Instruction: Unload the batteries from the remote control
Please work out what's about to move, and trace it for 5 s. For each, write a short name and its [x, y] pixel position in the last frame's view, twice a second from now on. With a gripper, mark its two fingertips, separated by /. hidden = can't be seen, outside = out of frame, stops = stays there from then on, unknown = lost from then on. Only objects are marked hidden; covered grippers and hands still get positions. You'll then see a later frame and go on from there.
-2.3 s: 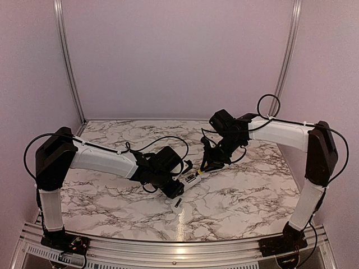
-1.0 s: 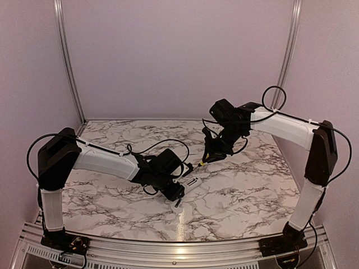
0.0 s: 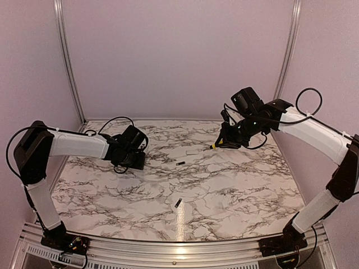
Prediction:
yellow-handled screwdriver: [214, 146] [214, 146] [214, 146] [214, 145] [211, 143] [203, 144] [189, 148] [179, 148] [177, 147] [176, 148] [169, 148]
robot's left gripper: [133, 162]/[143, 163] [129, 173]/[139, 174] [122, 174]/[142, 174] [109, 154]/[131, 154] [94, 133]/[117, 133] [120, 130]/[137, 146] [155, 141]/[166, 164] [166, 146]/[172, 163] [172, 148]/[176, 157] [174, 151]/[175, 154] [167, 151]/[169, 154]
robot's right gripper: [216, 145]/[219, 145] [216, 145]/[219, 145] [216, 145]/[219, 145] [216, 145]/[219, 145] [214, 143]/[217, 143] [207, 143]/[209, 144] [191, 148]/[194, 149] [181, 148]/[183, 148] [179, 147]/[181, 148] [179, 148]/[181, 149] [174, 142]/[186, 144]

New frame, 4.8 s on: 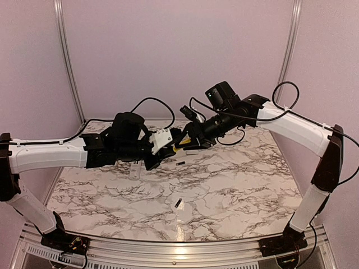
yellow-handled screwdriver: [176, 148] [162, 148] [135, 135] [104, 134] [109, 159] [111, 166] [112, 169] stops
robot's left gripper: [174, 150]/[175, 154] [158, 151]/[159, 155] [131, 140]/[134, 142] [101, 141]/[104, 142] [107, 164]/[110, 164] [109, 171]/[112, 171] [108, 173]/[112, 173] [99, 171]/[117, 171] [89, 148]/[110, 148] [76, 125]/[98, 124] [62, 128]/[84, 126]
robot's right gripper: [176, 147]/[183, 148] [176, 133]/[193, 136] [191, 116]/[208, 122] [193, 125]/[210, 130] [200, 123]/[218, 128] [203, 124]/[221, 129] [205, 125]/[223, 131] [206, 125]/[224, 130] [206, 119]/[224, 124] [210, 111]/[229, 114] [229, 107]/[249, 111]

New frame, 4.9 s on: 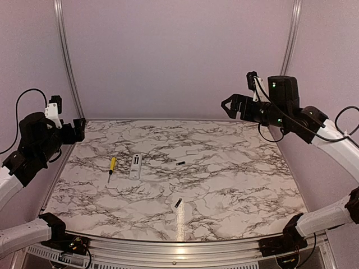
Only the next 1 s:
robot's left gripper: [63, 121]/[85, 120] [57, 140]/[78, 137] [55, 149]/[76, 146]
robot's right gripper: [222, 104]/[243, 108] [239, 112]/[259, 117] [239, 116]/[259, 122]

